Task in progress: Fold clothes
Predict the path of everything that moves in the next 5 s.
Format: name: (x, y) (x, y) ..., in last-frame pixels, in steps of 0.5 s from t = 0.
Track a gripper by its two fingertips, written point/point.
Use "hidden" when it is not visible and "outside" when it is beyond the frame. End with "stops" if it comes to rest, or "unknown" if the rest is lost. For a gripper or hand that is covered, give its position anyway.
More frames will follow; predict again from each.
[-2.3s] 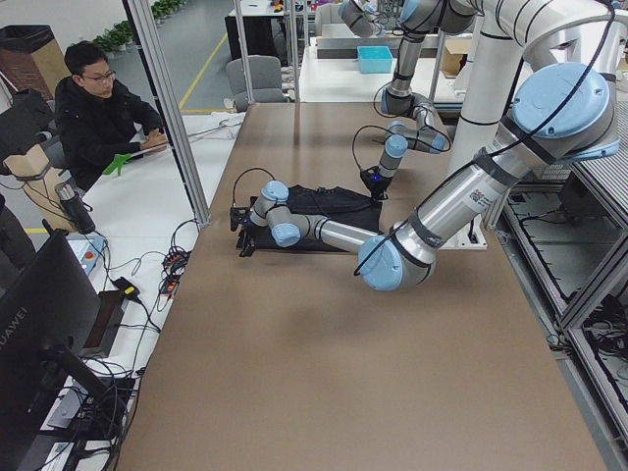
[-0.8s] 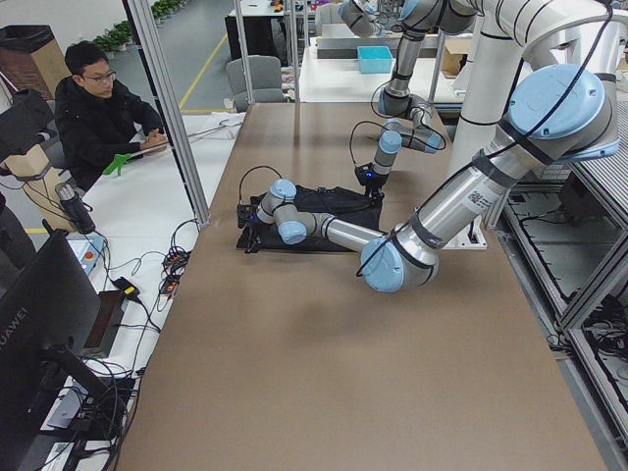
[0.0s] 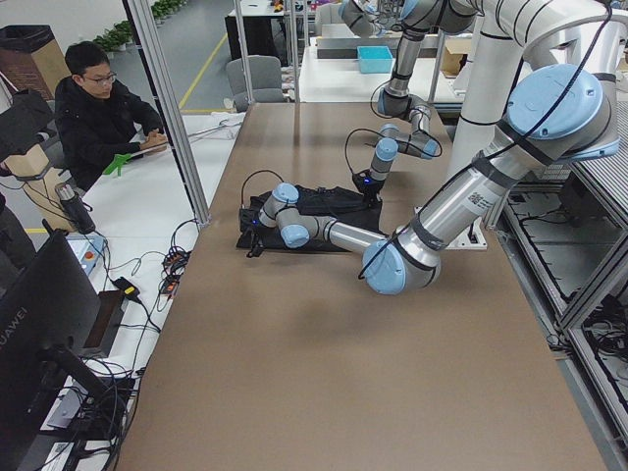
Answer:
black T-shirt: (313, 220) (313, 220) (313, 220) (314, 220) (322, 217) (330, 214) (334, 213) (339, 211) stops
right gripper: (365, 206)/(370, 207) (365, 206)/(370, 207) (366, 206)/(369, 207) (367, 206)/(370, 206) (376, 201)/(379, 201) (385, 196)/(388, 196) (384, 194)/(387, 194) (383, 193)/(385, 194) (381, 190)/(386, 193) (384, 189)/(390, 193) (385, 188)/(391, 191)

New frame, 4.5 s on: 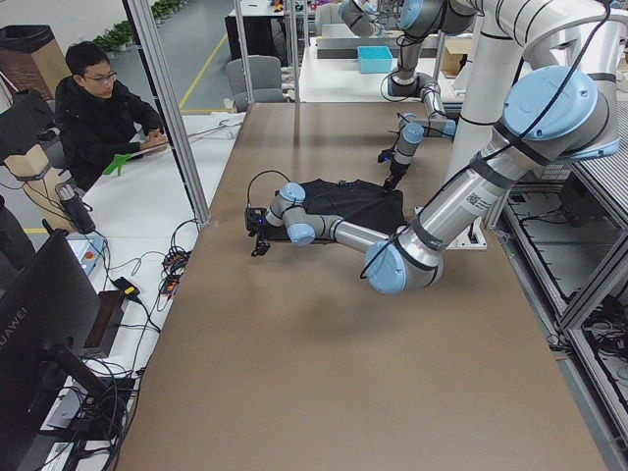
left gripper: (252, 255)/(262, 255) (254, 253)/(263, 253) (255, 251)/(265, 251) (263, 248)/(273, 248) (328, 238)/(337, 238) (374, 235)/(382, 234) (393, 239)/(400, 240) (411, 244)/(417, 245) (404, 234)/(409, 235) (398, 223)/(401, 224) (377, 219)/(379, 219)
right gripper: (384, 189)/(390, 193) (385, 188)/(391, 192) (386, 186)/(392, 190) (388, 184)/(394, 188) (388, 183)/(394, 186) (388, 182)/(394, 185) (388, 182)/(394, 185) (388, 182)/(393, 185) (383, 178)/(388, 181) (378, 174)/(382, 177) (362, 173)/(365, 175)

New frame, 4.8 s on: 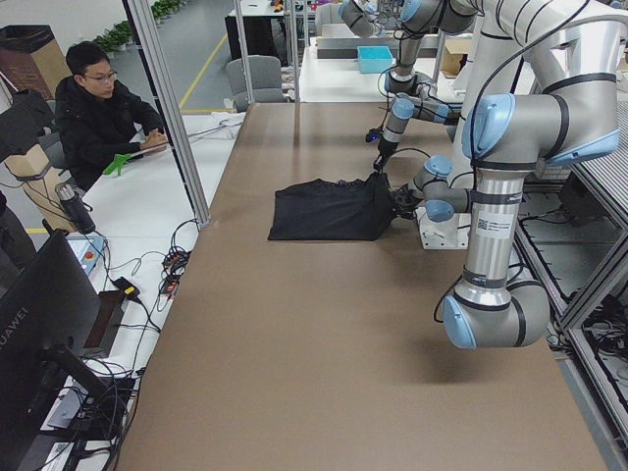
black T-shirt: (335, 209) (321, 208) (307, 208) (294, 207) stops
left gripper: (394, 216)/(395, 217) (346, 224)/(348, 224) (299, 231)/(301, 232) (255, 239)/(259, 239) (250, 241)/(255, 240) (244, 243)/(251, 241) (239, 244)/(248, 242) (238, 244)/(247, 242) (236, 244)/(246, 242) (229, 253)/(238, 251) (210, 311)/(216, 311)
right gripper: (375, 172)/(378, 174) (338, 175)/(341, 177) (300, 178)/(303, 180) (268, 182)/(271, 183) (274, 183)/(278, 185) (280, 185)/(286, 187) (282, 185)/(288, 187) (267, 179)/(272, 182) (253, 173)/(255, 177) (249, 164)/(251, 167) (262, 139)/(266, 138)

